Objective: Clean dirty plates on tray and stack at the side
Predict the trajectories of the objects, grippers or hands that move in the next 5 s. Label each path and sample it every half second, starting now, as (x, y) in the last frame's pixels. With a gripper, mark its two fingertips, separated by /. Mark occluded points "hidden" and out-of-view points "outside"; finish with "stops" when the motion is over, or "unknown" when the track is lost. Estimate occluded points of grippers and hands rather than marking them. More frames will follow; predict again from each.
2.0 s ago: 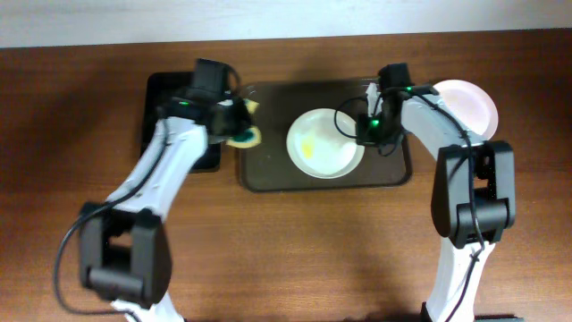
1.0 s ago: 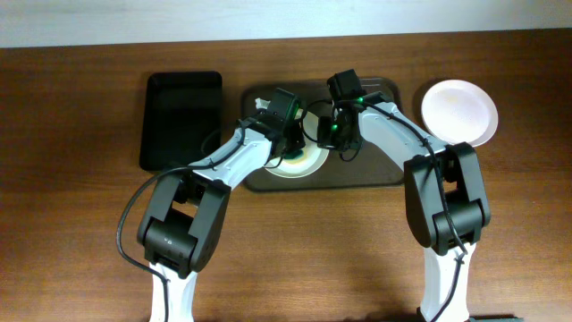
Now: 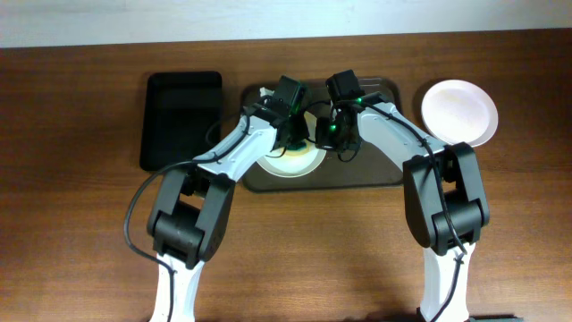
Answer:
white plate with yellow stain: (290, 143) (290, 143) (292, 144) (295, 144) (295, 141) (293, 133) (317, 104) (323, 76) (356, 75) (441, 76) (450, 98)
green and yellow sponge: (299, 134) (261, 114) (258, 123) (277, 138) (279, 140) (257, 132) (201, 123) (174, 124) (170, 126) stops
robot's left gripper: (294, 134)/(294, 134) (255, 128)/(255, 128) (250, 131)/(250, 131) (279, 141)/(279, 141) (272, 140)/(273, 140) (248, 124)/(248, 124) (192, 115)/(192, 115) (165, 125)/(165, 124) stops
robot's right gripper: (326, 145)/(326, 145) (326, 146)/(326, 146) (331, 145)/(331, 145) (331, 144)/(332, 144) (333, 142)/(333, 142) (331, 139)/(331, 139) (351, 77)/(351, 77) (323, 49)/(323, 49) (346, 70)/(346, 70) (503, 106)/(503, 106) (498, 127)/(500, 129)

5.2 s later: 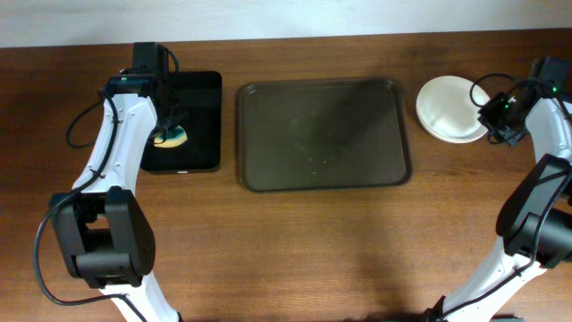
green and yellow sponge: (170, 126) (171, 119) (189, 112) (193, 123) stops
robot's left gripper: (165, 126)/(165, 126) (165, 118)/(165, 117) (187, 111)/(187, 111) (177, 127)/(206, 115) (126, 83)/(172, 63) (121, 116)/(170, 95) stops
robot's right gripper: (482, 120)/(491, 129) (487, 90)/(517, 118) (434, 76)/(474, 96) (428, 74)/(475, 89) (444, 119)/(500, 129) (426, 190)/(478, 196) (422, 185)/(472, 192) (410, 194)/(461, 187) (400, 192)/(449, 184) (398, 196)/(444, 192) (399, 196)/(445, 191)

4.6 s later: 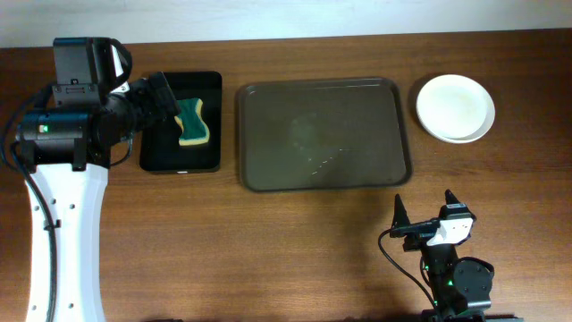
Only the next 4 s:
robot's left gripper: (121, 117)/(170, 96) (121, 117)/(170, 96) (117, 161)/(170, 146) (125, 195)/(180, 191) (128, 193)/(182, 190) (135, 208)/(184, 202) (140, 206)/(190, 204) stops

